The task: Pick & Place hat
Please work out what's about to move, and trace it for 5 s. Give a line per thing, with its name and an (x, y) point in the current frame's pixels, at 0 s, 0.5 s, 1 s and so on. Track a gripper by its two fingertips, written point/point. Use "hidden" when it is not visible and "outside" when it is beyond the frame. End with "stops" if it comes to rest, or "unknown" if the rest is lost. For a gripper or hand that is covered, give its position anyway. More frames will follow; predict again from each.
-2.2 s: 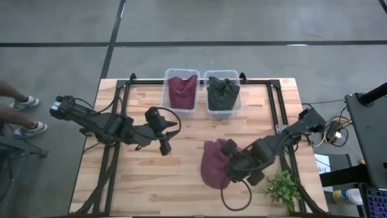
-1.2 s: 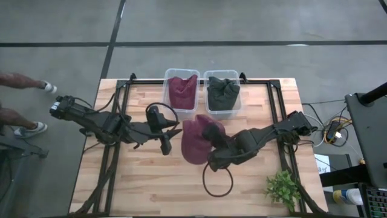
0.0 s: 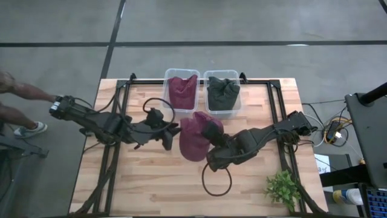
maroon baseball cap: (198, 135) (198, 135) (196, 135) (194, 136) (188, 130) (176, 116) (180, 94) (180, 81) (178, 81) (185, 80) (186, 81)
robot's left gripper: (178, 124)/(181, 128) (180, 125)/(184, 127) (181, 126)/(184, 128) (187, 127)/(191, 129) (190, 128)/(190, 129) (181, 110)/(181, 110) (185, 83)/(185, 83) (178, 68)/(178, 68) (176, 71)/(176, 71) (189, 70)/(189, 70) (189, 76)/(189, 76)
robot's right gripper: (212, 137)/(211, 136) (211, 136)/(211, 136) (210, 136)/(210, 135) (207, 137)/(207, 137) (207, 137)/(206, 137) (217, 134)/(215, 131) (223, 131)/(222, 126) (227, 130)/(226, 125) stops

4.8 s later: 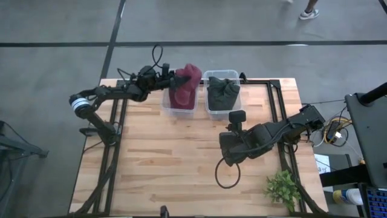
maroon baseball cap: (187, 82) (184, 79) (183, 82) (184, 82) (186, 86) (186, 86) (186, 86) (184, 86) (180, 87) stops
robot's left gripper: (190, 76)/(190, 76) (186, 70)/(186, 70) (185, 73)/(185, 73) (188, 77)/(188, 77) (188, 83)/(188, 83) (187, 84)/(188, 85) (185, 81)/(186, 82) (175, 74)/(177, 75) (175, 78)/(176, 79) (173, 75)/(174, 76) (173, 75)/(174, 76)

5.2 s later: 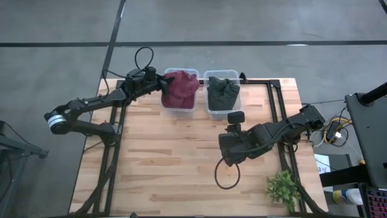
robot's left gripper: (173, 75)/(174, 76) (171, 74)/(174, 76) (161, 66)/(166, 69) (173, 68)/(176, 71) (178, 80)/(183, 81) (173, 82)/(177, 84) (165, 70)/(168, 73) (184, 72)/(189, 75) (175, 80)/(183, 86) (184, 88)/(190, 94) (184, 91)/(191, 96)

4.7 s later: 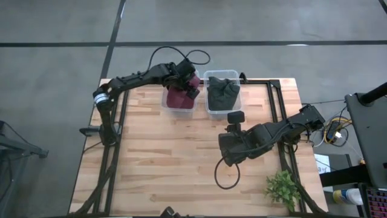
robot's left gripper: (187, 86)/(194, 92) (181, 94)/(188, 100) (184, 94)/(191, 99) (188, 82)/(196, 87) (177, 84)/(184, 91) (174, 87)/(181, 94) (178, 89)/(185, 95) (178, 87)/(185, 94) (178, 91)/(183, 95) (187, 89)/(187, 89) (186, 87)/(186, 87)

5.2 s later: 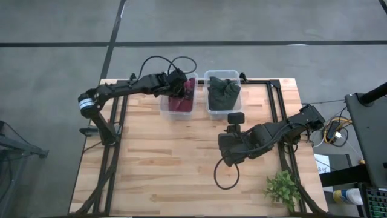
robot's left gripper: (184, 91)/(184, 91) (185, 93)/(186, 93) (185, 92)/(187, 93) (180, 86)/(188, 89) (187, 85)/(194, 89) (182, 92)/(190, 96) (188, 96)/(195, 98) (180, 78)/(188, 81) (156, 87)/(165, 88) (146, 92)/(156, 92) (154, 96)/(163, 95)

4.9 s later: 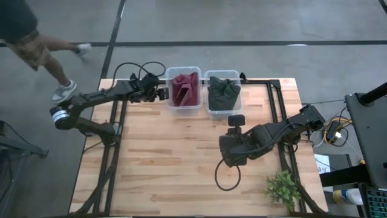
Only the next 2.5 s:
robot's left gripper: (157, 95)/(165, 95) (154, 94)/(161, 95) (149, 111)/(148, 121) (142, 116)/(138, 128) (140, 125)/(135, 136) (148, 130)/(143, 140)
robot's right gripper: (227, 139)/(226, 135) (234, 128)/(235, 124) (262, 111)/(263, 106) (267, 118)/(267, 114) (270, 127)/(269, 123) (258, 133)/(257, 129)

